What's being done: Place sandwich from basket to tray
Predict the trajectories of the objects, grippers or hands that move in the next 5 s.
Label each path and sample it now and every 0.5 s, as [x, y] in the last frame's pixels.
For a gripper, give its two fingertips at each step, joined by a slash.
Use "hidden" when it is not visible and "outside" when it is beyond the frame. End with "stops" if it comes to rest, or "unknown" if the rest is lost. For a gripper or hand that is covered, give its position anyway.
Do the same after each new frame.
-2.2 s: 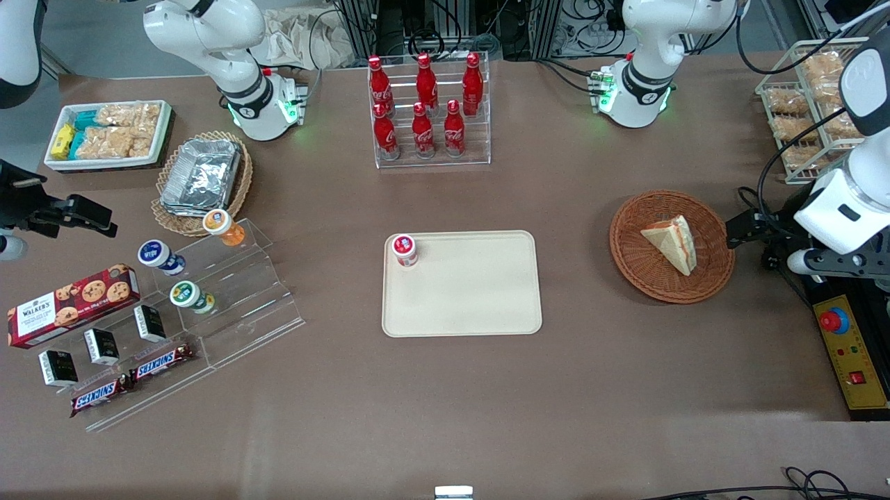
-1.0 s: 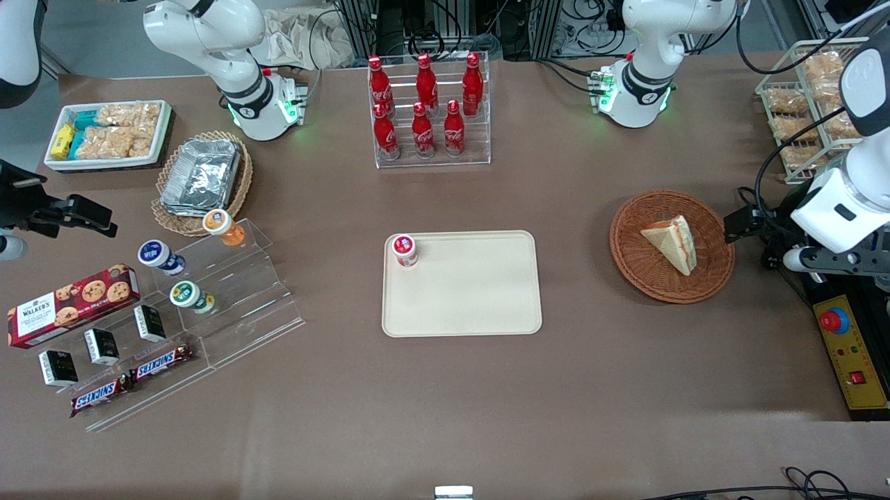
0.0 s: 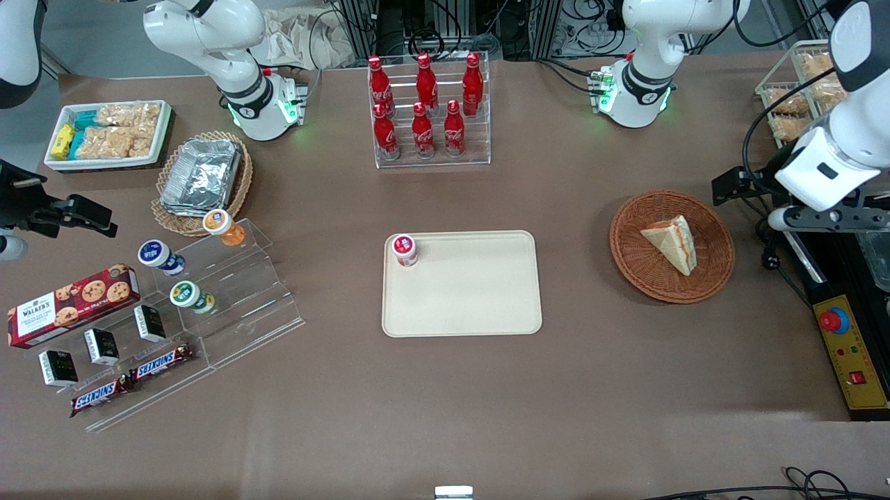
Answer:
triangular sandwich: [672, 243] [672, 243] [672, 243] [672, 243] [672, 243] [672, 243] [675, 242] [696, 237] [709, 236] [705, 241] [670, 249]
gripper: [716, 201]/[769, 201] [696, 206]/[741, 196] [685, 220]/[718, 199] [670, 233]/[696, 208] [661, 243]/[682, 215] [660, 246]/[678, 222] [668, 243]/[676, 232] [686, 233]/[695, 222] [722, 224]/[735, 215] [714, 227]/[730, 221] [663, 234]/[682, 230]

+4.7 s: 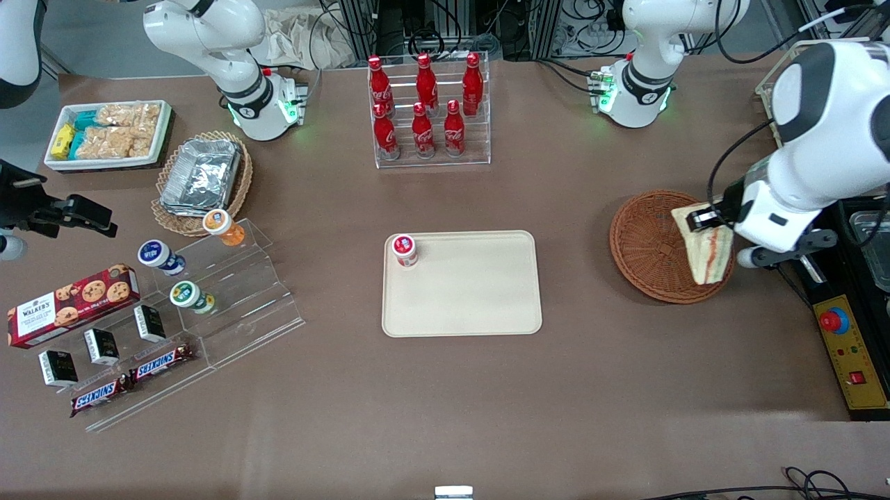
triangular sandwich: [704, 243] [649, 256] [592, 277] [570, 289] hidden hidden hidden [523, 290] stops
gripper: [694, 229]/[711, 224] [644, 241]/[663, 237] [581, 257]/[599, 254] [554, 276]/[570, 272] [520, 278]/[536, 275] [515, 280]/[531, 277] [507, 284]/[539, 279] [521, 275]/[563, 268] [584, 252]/[631, 248] [667, 238]/[720, 235] [729, 216]/[788, 215]

